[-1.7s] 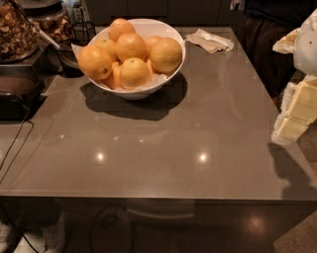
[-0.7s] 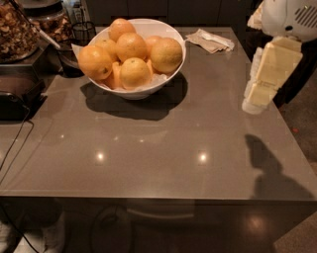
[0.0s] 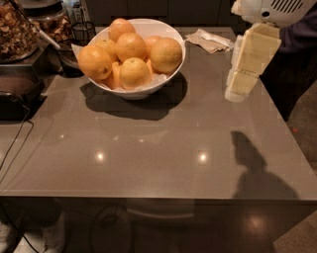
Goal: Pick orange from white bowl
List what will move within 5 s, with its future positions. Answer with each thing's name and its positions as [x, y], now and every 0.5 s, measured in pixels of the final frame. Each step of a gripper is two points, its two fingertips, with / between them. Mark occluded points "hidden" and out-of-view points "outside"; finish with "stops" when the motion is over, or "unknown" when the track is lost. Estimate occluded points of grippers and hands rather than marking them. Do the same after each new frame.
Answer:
robot gripper with yellow fingers: [234, 98]/[229, 93] [212, 77]/[208, 73] [197, 64]/[194, 60] [185, 55]/[182, 51] [173, 46]/[171, 42] [158, 40]/[156, 36] [142, 33]/[141, 30] [136, 33]/[135, 30] [133, 33]/[133, 29] [131, 35]/[132, 30] [129, 39]/[131, 33]

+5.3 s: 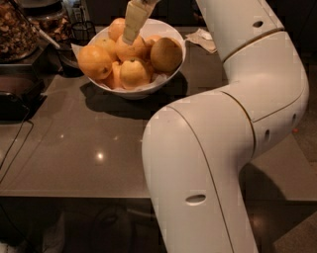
robot gripper with yellow fingers: [127, 42]/[131, 35] [128, 45]/[133, 37] [128, 50]/[133, 41] [127, 55]/[134, 43] [126, 56]/[133, 44] [126, 56]/[133, 44] [126, 56]/[134, 44] [126, 58]/[134, 45] [123, 61]/[136, 45] [120, 60]/[134, 44] [119, 58]/[133, 43]

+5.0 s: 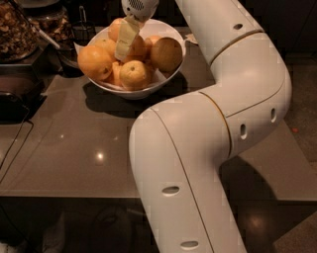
orange: [131, 48] [131, 48] [131, 48] [131, 48] [132, 48] [131, 47] [129, 43] [127, 41] [130, 42] [134, 43] [137, 41]
robot gripper with yellow fingers: [119, 58]/[133, 43] [121, 55]/[133, 42] [122, 55]/[134, 42] [123, 61]/[134, 46] [122, 62]/[133, 49] [122, 60]/[131, 47] [120, 58]/[128, 43] [118, 53]/[126, 40] [122, 55]/[129, 42] [125, 56]/[131, 43] [127, 55]/[134, 42]

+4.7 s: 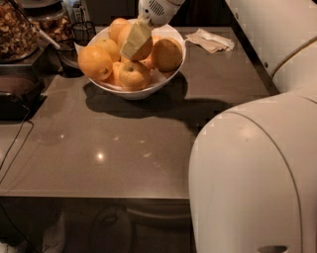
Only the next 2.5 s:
orange: [135, 43] [138, 41] [142, 38] [140, 42] [146, 55] [151, 66]
robot gripper with yellow fingers: [126, 56]/[132, 43] [127, 54]/[134, 41] [128, 52]/[136, 39] [126, 56]/[134, 43] [130, 69]/[138, 54] [133, 80]/[141, 65]

